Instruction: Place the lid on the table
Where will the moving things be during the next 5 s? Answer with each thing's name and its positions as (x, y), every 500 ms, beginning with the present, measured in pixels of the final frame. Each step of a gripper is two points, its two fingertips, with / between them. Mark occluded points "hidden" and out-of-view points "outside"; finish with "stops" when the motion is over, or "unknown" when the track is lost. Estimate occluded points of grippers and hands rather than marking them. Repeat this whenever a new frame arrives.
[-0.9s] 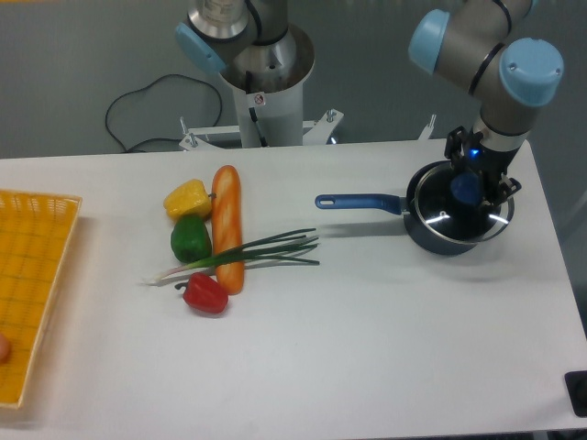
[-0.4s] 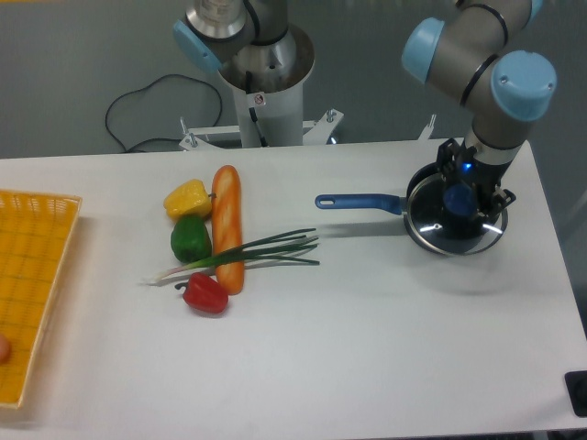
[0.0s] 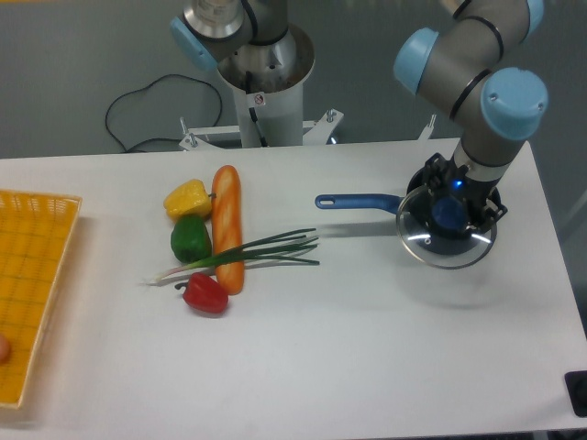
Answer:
glass lid with blue knob: (447, 226) (428, 245) (403, 263) (377, 280) (353, 298) (339, 307) (333, 316) (330, 321) (327, 325) (324, 328) (322, 329)
gripper: (461, 227)/(438, 207) (444, 243)/(420, 225) (417, 261)/(392, 244) (389, 276)/(363, 260) (368, 294)/(342, 279) (354, 303)/(328, 289) (349, 313)/(323, 298) (346, 315)/(321, 301) (342, 320)/(316, 306) (339, 323)/(314, 309) (337, 323)/(311, 309)

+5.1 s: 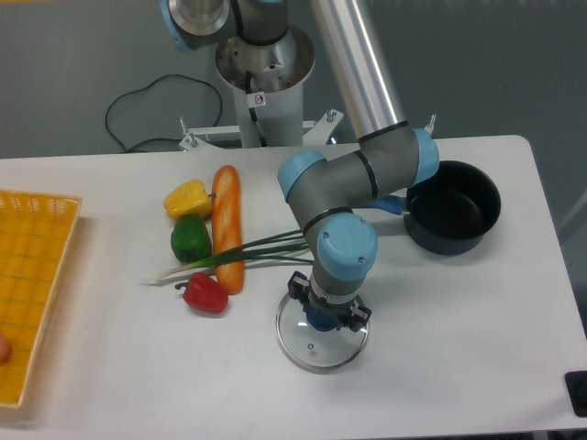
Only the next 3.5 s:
gripper: (336, 324)/(311, 310) (336, 324)/(310, 310) (334, 324)/(309, 310) (334, 324)/(308, 310) (340, 326)/(304, 306) (345, 327)/(302, 303) (364, 315)/(319, 292) (415, 293)/(368, 270)

